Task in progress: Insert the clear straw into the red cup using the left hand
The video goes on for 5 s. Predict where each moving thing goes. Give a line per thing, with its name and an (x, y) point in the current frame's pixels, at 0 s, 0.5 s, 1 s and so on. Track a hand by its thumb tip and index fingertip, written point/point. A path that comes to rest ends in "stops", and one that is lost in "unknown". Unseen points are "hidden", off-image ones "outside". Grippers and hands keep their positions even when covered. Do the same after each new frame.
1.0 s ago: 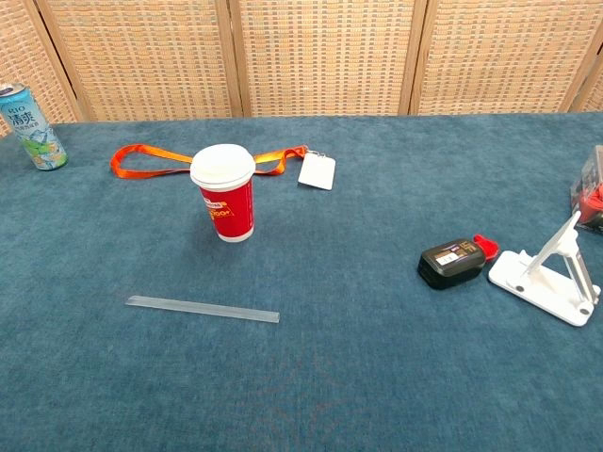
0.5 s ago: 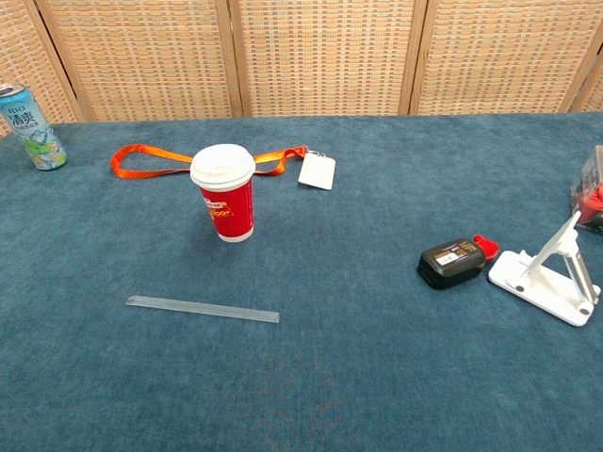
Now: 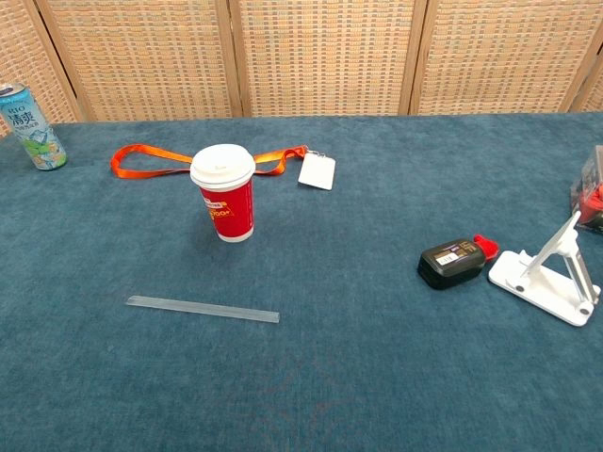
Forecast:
clear straw: (203, 309) (203, 309) (203, 309) (203, 309) (203, 309) (203, 309) (203, 309) (202, 310) (202, 303) (213, 294) (251, 232)
left robot hand: outside (51, 239)/(91, 175) (155, 267)/(182, 227) (196, 291)/(219, 258) (219, 303)/(238, 277) (230, 308)/(246, 290) (230, 317)/(244, 299) (225, 322)/(238, 306) (224, 316)/(232, 310) (234, 305)/(241, 301) (273, 237)/(282, 233)

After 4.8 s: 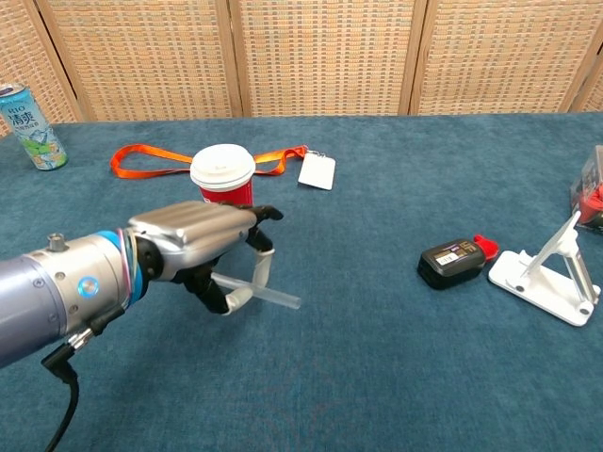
clear straw: (229, 282) (285, 155) (253, 110) (217, 73) (203, 68) (220, 71) (232, 78) (239, 85) (237, 97) (228, 114) (220, 141)
left robot hand: (251, 292)/(257, 287) (307, 154)/(318, 151) (267, 94)/(277, 90) (224, 43)/(233, 39) (207, 37)/(216, 32) (224, 43)/(232, 38) (236, 54)/(244, 48) (242, 66)/(250, 60) (241, 78)/(249, 72) (228, 98)/(237, 89) (216, 119)/(228, 99)

